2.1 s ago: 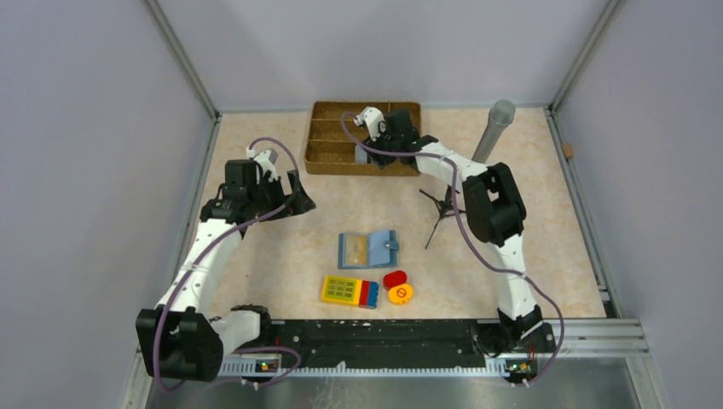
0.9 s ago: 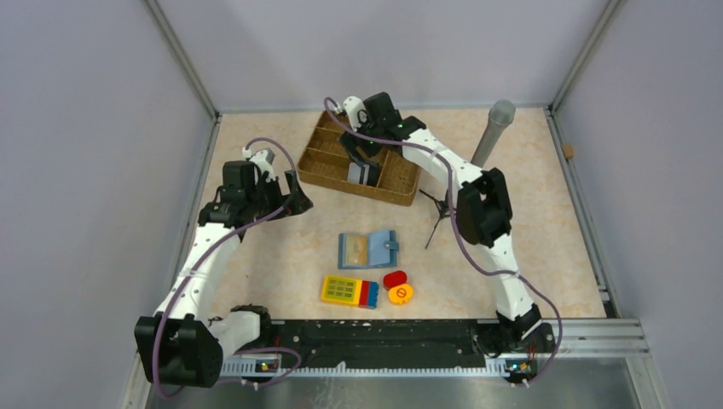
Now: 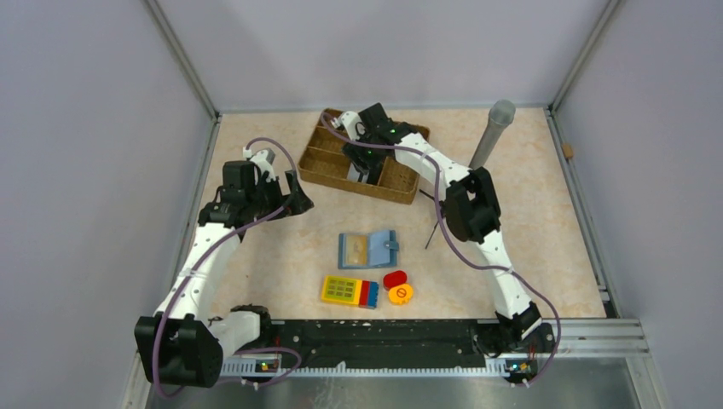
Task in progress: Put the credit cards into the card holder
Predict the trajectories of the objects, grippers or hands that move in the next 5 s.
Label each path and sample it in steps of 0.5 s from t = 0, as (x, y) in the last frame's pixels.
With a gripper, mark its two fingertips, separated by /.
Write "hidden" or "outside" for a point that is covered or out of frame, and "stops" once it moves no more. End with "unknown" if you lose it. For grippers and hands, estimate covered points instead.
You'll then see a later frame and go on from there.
stack of grey credit cards: (358, 172) (358, 169) (358, 167) (358, 167) (357, 168) (358, 166) (359, 164) (363, 159) stops
robot's right gripper: (358, 169)/(368, 156) (359, 166)/(368, 155) (359, 151)/(362, 147) (355, 152)/(363, 142) (355, 166)/(366, 152) (357, 161)/(368, 149) (360, 156)/(363, 152) (359, 148)/(360, 147) (360, 148)/(361, 146) (361, 147)/(363, 146) (362, 140)/(364, 138)

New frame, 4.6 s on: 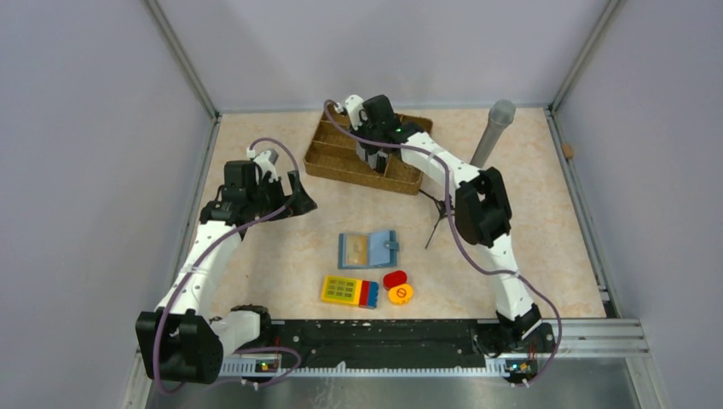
stack of grey credit cards: (367, 156) (367, 156) (365, 162) (358, 167) (353, 169) stops
robot's right gripper: (362, 145)/(363, 143) (362, 142)/(364, 140) (363, 148)/(367, 144) (357, 159)/(368, 148) (353, 182)/(367, 166) (355, 184)/(366, 172) (360, 178)/(364, 174) (365, 178)/(369, 174) (368, 173)/(369, 171) (366, 176)/(382, 163) (358, 176)/(377, 159)

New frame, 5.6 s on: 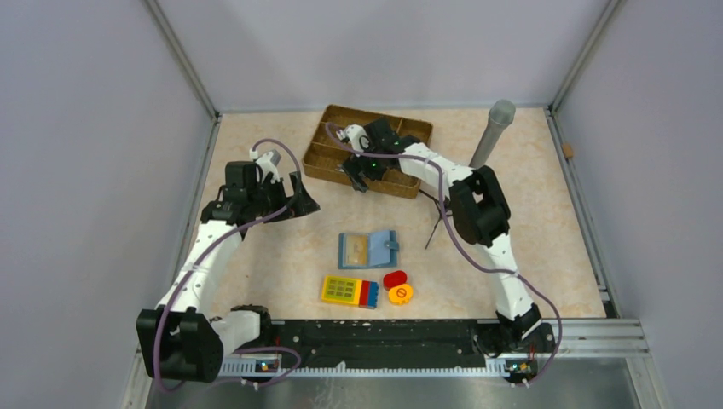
robot's right gripper: (354, 189)/(371, 170) (357, 190)/(369, 175) (357, 184)/(363, 176) (350, 180)/(366, 165) (344, 184)/(360, 169) (342, 183)/(353, 172) (343, 181)/(349, 174) (343, 182)/(351, 175) (343, 180)/(351, 173) (343, 181)/(354, 171) (343, 191)/(359, 177)

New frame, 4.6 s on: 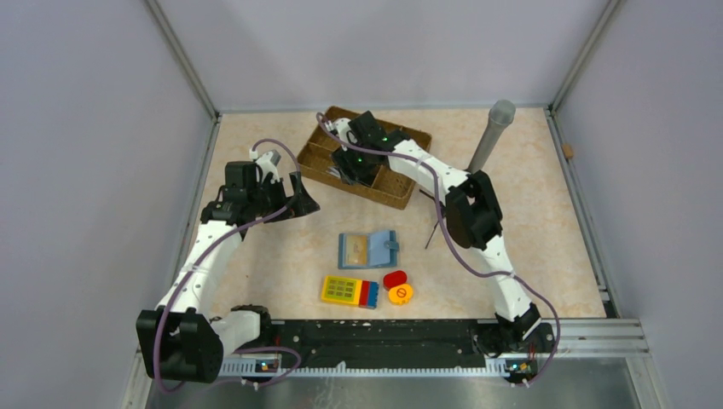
robot's right gripper: (343, 183)/(356, 171) (343, 192)/(359, 178) (345, 193)/(358, 181) (348, 192)/(353, 186) (349, 189)/(352, 185) (358, 185)/(362, 182) (361, 194)/(368, 189) (367, 190)/(374, 185) (367, 192)/(373, 188) (370, 194)/(375, 191) (375, 194)/(375, 194)

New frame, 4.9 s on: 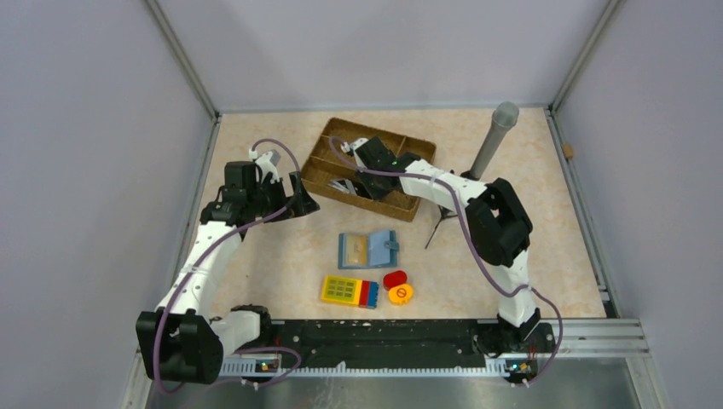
black credit card: (363, 190) (365, 191) (364, 192) (361, 193) (359, 208) (356, 227) (354, 246) (358, 249) (362, 250) stops
robot's left gripper: (292, 212)/(317, 206) (291, 209)/(317, 204) (317, 206)/(336, 208) (354, 200)/(362, 210) (361, 201)/(361, 201) (349, 226)/(349, 226) (353, 248)/(353, 248) (358, 250)/(358, 250) (363, 249)/(363, 249) stops
robot's right gripper: (375, 194)/(375, 194) (381, 179)/(381, 179) (382, 182)/(382, 182) (378, 200)/(378, 200) (377, 208)/(381, 204) (394, 235)/(407, 234) (384, 250)/(393, 250) (385, 256)/(392, 256) (392, 255)/(392, 255) stops

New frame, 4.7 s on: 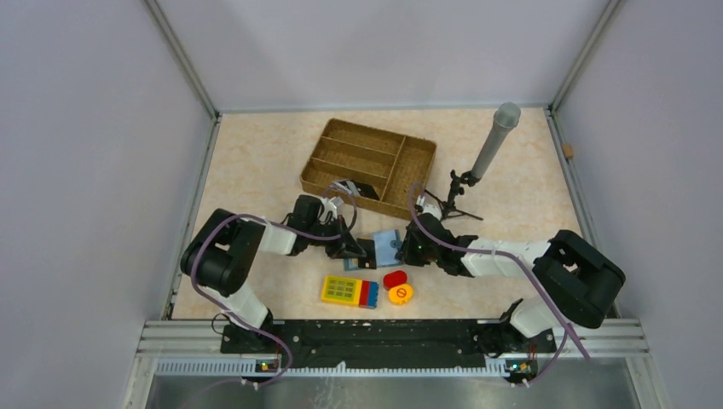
black credit card: (366, 253) (368, 251) (370, 250) (371, 249) (373, 249) (375, 249) (377, 249) (382, 249) (388, 247) stops
robot's left gripper: (366, 254)/(366, 254) (368, 250)/(368, 250) (370, 251)/(370, 251) (371, 249)/(371, 249) (375, 248)/(375, 248) (374, 248)/(377, 247) (363, 245)/(372, 243) (373, 250)/(381, 248) (382, 251)/(390, 249) stops
robot's right gripper: (396, 256)/(396, 256) (397, 256)/(397, 256) (397, 256)/(397, 256) (397, 256)/(397, 256) (396, 256)/(396, 256) (397, 255)/(397, 255) (398, 255)/(398, 255) (399, 255)/(399, 255) (398, 253)/(402, 254) (403, 252)/(412, 253) (406, 249)/(410, 250)

